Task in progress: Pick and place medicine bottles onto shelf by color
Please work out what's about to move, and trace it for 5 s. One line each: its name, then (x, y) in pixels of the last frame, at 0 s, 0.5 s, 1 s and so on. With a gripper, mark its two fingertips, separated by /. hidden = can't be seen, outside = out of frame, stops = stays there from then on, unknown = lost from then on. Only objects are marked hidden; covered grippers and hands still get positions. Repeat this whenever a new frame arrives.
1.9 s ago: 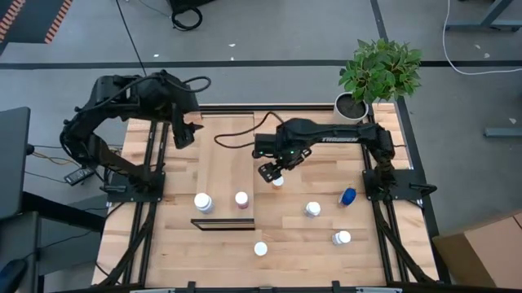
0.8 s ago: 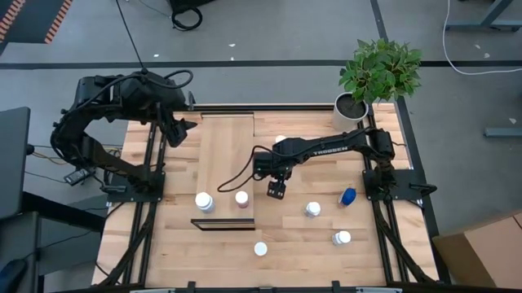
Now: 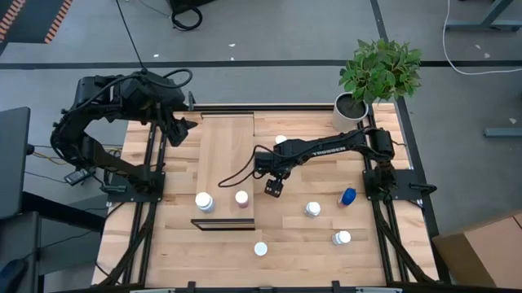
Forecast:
orange pill bottle: hidden hidden hidden hidden hidden (248, 159) (241, 154) (240, 152) (238, 149) stops
robot's left gripper: (189, 109)/(197, 124) (189, 109)/(197, 124) (189, 109)/(197, 125) (189, 109)/(197, 125) (189, 109)/(197, 125) (190, 108)/(197, 125) (192, 108)/(199, 125) (207, 108)/(215, 124) (230, 119)/(236, 134) (232, 127)/(237, 142) (230, 127)/(236, 143)
robot's right gripper: (274, 186)/(279, 173) (274, 185)/(280, 173) (276, 186)/(281, 176) (268, 172)/(274, 163) (258, 157)/(265, 148) (247, 158)/(254, 150) (244, 153)/(251, 144) (242, 152)/(249, 142) (242, 149)/(248, 139) (236, 147)/(243, 137) (237, 147)/(243, 137)

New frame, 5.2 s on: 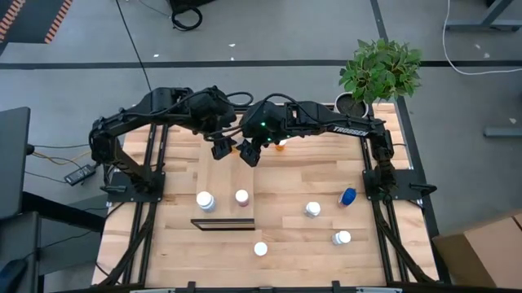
orange pill bottle: (235, 146) (234, 140) (234, 134) (235, 125) (243, 146) (268, 152) (287, 155) hidden (287, 155) stops
orange pill bottle: (281, 143) (281, 143) (281, 143) (281, 143) (281, 143) (281, 143) hidden hidden (285, 126) stops
robot's left gripper: (230, 127)/(235, 143) (227, 116)/(236, 130) (224, 114)/(234, 125) (212, 114)/(223, 127) (218, 111)/(230, 123) (213, 113)/(224, 126) (217, 110)/(227, 124) (222, 109)/(230, 124) (221, 114)/(228, 130) (242, 127)/(243, 144) (251, 133)/(254, 150)
robot's right gripper: (237, 148)/(243, 137) (237, 140)/(243, 130) (235, 134)/(242, 124) (234, 124)/(242, 114) (235, 121)/(242, 112) (257, 126)/(265, 117) (280, 140)/(290, 132) (281, 158)/(291, 150) (300, 206)/(312, 200) (308, 225)/(321, 222) (319, 222)/(331, 215)

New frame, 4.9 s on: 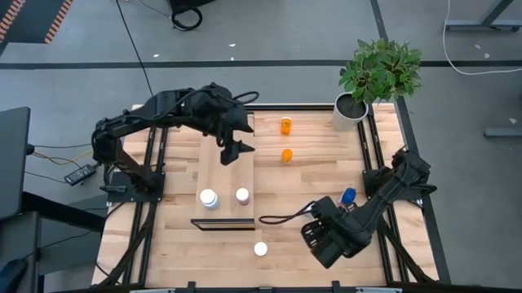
white medicine bottle: (312, 209) (312, 209) hidden hidden hidden hidden hidden (263, 158) (260, 156) (257, 154) (255, 152)
robot's left gripper: (252, 133)/(253, 150) (250, 142)/(252, 158) (242, 147)/(244, 163) (241, 148)/(243, 164) (241, 148)/(243, 164) (241, 148)/(243, 164) (240, 141)/(240, 158) (248, 138)/(245, 156) (258, 147)/(255, 164) stops
robot's right gripper: (317, 223)/(329, 216) (317, 219)/(327, 209) (313, 210)/(322, 198) (312, 213)/(320, 201) (310, 211)/(318, 201) (312, 214)/(317, 206) (284, 173)/(290, 165) (268, 159)/(273, 150) (263, 157)/(268, 148) (262, 157)/(266, 147) (261, 151)/(267, 141)

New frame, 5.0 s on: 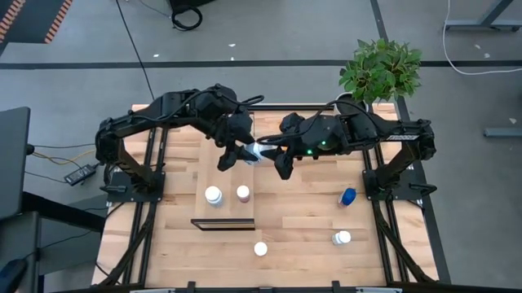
white medicine bottle: (255, 152) (240, 138) (218, 121) (209, 133) (208, 154) (208, 164) (208, 171) (208, 176) stops
robot's left gripper: (257, 150)/(255, 161) (240, 135)/(240, 144) (220, 112)/(221, 121) (210, 133)/(211, 141) (211, 152)/(211, 159) (212, 166)/(211, 174) (212, 172)/(211, 181) (212, 174)/(210, 184) (212, 172)/(210, 186) (210, 172)/(208, 186) (195, 162)/(192, 179)
robot's right gripper: (261, 151)/(267, 141) (266, 147)/(275, 133) (270, 143)/(280, 129) (272, 141)/(282, 128) (281, 142)/(294, 130) (284, 140)/(297, 129) (284, 140)/(297, 130) (283, 140)/(297, 130) (283, 140)/(297, 130) (284, 146)/(297, 136) (283, 143)/(296, 131)

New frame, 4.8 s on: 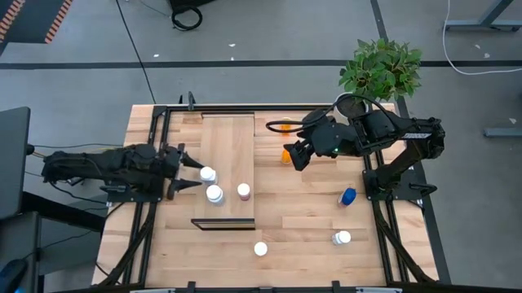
robot's left gripper: (205, 168)/(202, 184) (179, 149)/(177, 166) (175, 130)/(175, 146) (200, 120)/(207, 131) (205, 117)/(214, 126) (201, 123)/(210, 131) stops
robot's right gripper: (284, 146)/(297, 135) (279, 133)/(293, 123) (279, 116)/(294, 111) (292, 116)/(306, 111) (281, 137)/(291, 128) (288, 127)/(298, 118) (286, 114)/(298, 109) (283, 123)/(295, 118) (280, 126)/(292, 122) (281, 121)/(293, 118) (278, 123)/(290, 122)

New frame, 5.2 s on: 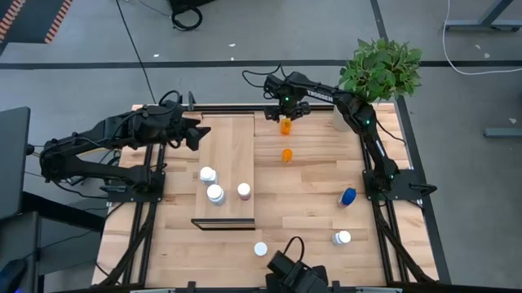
orange pill bottle: (285, 126) (285, 127) (286, 127) (285, 127) (285, 127) (284, 127) (284, 128) (281, 120) (275, 115) (266, 116) (257, 116)
robot's right gripper: (278, 123)/(291, 121) (282, 129)/(294, 127) (281, 128)/(293, 126) (280, 130)/(292, 127) (279, 129)/(290, 127) (278, 128)/(288, 125) (278, 128)/(287, 125) (278, 129)/(286, 126) (266, 105)/(274, 102) (263, 121)/(270, 114) (256, 122)/(259, 114)

